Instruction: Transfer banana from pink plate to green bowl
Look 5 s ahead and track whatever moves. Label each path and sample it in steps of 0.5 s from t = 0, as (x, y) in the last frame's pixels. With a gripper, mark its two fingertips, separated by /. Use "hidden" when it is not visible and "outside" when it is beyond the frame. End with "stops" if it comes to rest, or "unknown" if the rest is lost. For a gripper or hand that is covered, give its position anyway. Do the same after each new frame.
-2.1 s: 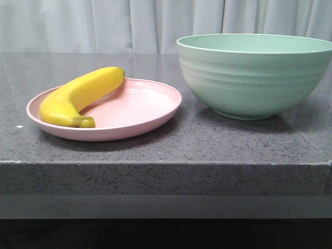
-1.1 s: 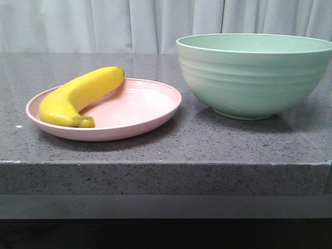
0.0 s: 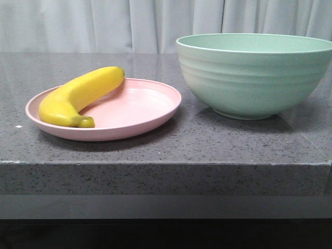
yellow banana: (80, 96) (80, 96) (78, 95) (79, 94) (93, 92) (111, 1) hidden hidden (198, 6) (240, 23) (234, 45)
pink plate: (104, 109) (104, 109) (103, 108) (104, 106) (113, 110) stops
robot's left gripper: outside outside/(34, 76) (66, 125)/(103, 127) (74, 139)/(104, 141) (92, 127)/(109, 128) (144, 26)/(163, 23) (185, 25)/(209, 19) (185, 18)/(209, 11) (168, 23)/(209, 18) (169, 20)/(211, 15) (170, 20)/(211, 14)
robot's right gripper: outside outside outside outside outside outside outside outside outside (260, 9)/(275, 15) (254, 23)/(274, 29)

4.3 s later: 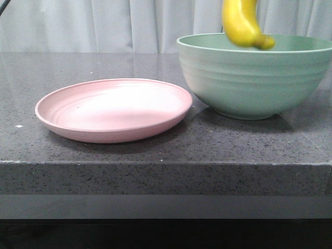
yellow banana: (243, 15) (236, 37) (237, 53) (239, 58) stops
robot's left gripper: (169, 20)/(210, 15) (170, 20)/(211, 14) (165, 16)/(204, 10) (51, 16)/(52, 16) outside outside outside outside outside outside outside
robot's right gripper: outside (256, 23)/(272, 28) outside/(278, 5) outside outside outside outside outside outside outside outside

